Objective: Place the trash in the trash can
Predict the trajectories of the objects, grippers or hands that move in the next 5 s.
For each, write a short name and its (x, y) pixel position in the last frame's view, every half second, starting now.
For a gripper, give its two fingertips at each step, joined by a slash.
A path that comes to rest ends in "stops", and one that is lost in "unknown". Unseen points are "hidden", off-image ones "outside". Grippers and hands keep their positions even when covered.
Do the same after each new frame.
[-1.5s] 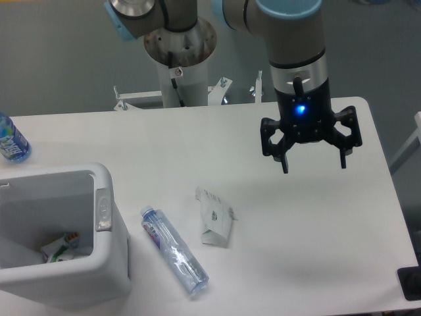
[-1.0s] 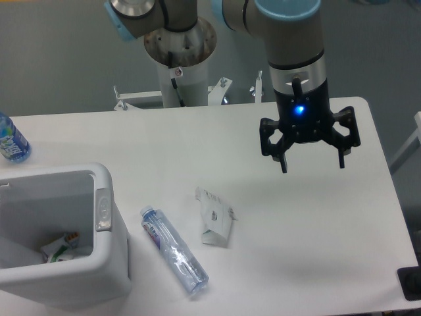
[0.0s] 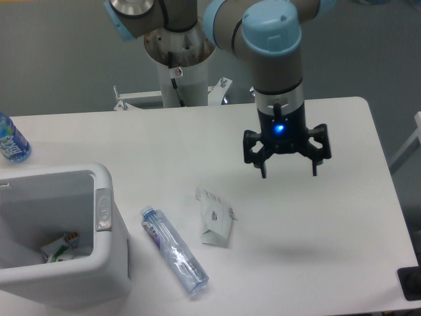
white plastic wrapper: (216, 218) (216, 218) (216, 218) (217, 219) (224, 222) (229, 225) (232, 229) (222, 231) (189, 226) (127, 217) (69, 218)
gripper: (314, 172)/(268, 175) (261, 190)/(222, 186) (236, 205)/(199, 200) (226, 215)/(191, 213) (238, 214)/(206, 214) (227, 216)/(226, 217) (233, 217)/(233, 217) (256, 219)/(256, 219) (232, 223)/(232, 223) (139, 203)/(139, 203) (70, 200)/(66, 199)

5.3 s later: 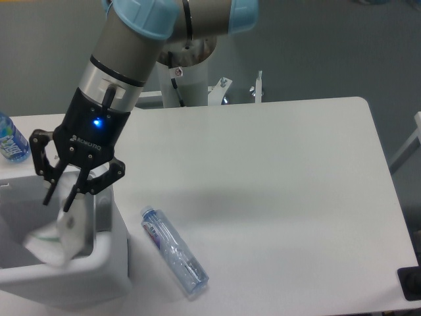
white plastic wrapper: (63, 228) (76, 239) (83, 246) stops
clear empty plastic bottle: (175, 251) (175, 251) (175, 251) (175, 251) (175, 251) (175, 251) (175, 251) (174, 250) (174, 250) (175, 249) (179, 238)
gripper: (82, 210)/(39, 196) (120, 207)/(60, 189) (236, 193)/(179, 186) (300, 198)/(249, 209) (288, 242)/(244, 255) (247, 273)/(207, 281) (226, 277)/(188, 285) (220, 276)/(184, 285) (220, 276)/(184, 285) (217, 276)/(189, 284) (211, 274)/(187, 280)

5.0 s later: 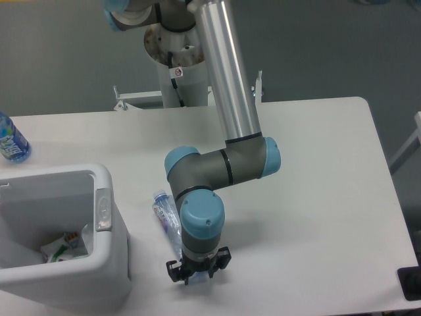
white plastic wrapper: (83, 246) (83, 246) (83, 246) (83, 246) (83, 246) (83, 246) (83, 246) hidden hidden hidden (79, 254)
clear empty plastic bottle: (179, 238) (186, 237) (202, 236) (238, 232) (230, 222) (177, 218) (126, 223) (90, 232) (70, 238) (73, 237) (77, 235)
gripper: (211, 274)/(187, 280) (211, 274)/(189, 279) (233, 274)/(208, 280) (295, 269)/(263, 277) (289, 261)/(255, 265) (222, 260)/(183, 257) (149, 263)/(106, 256) (93, 277)/(51, 268) (79, 292)/(37, 280) (82, 272)/(19, 252) (187, 247)/(121, 241)

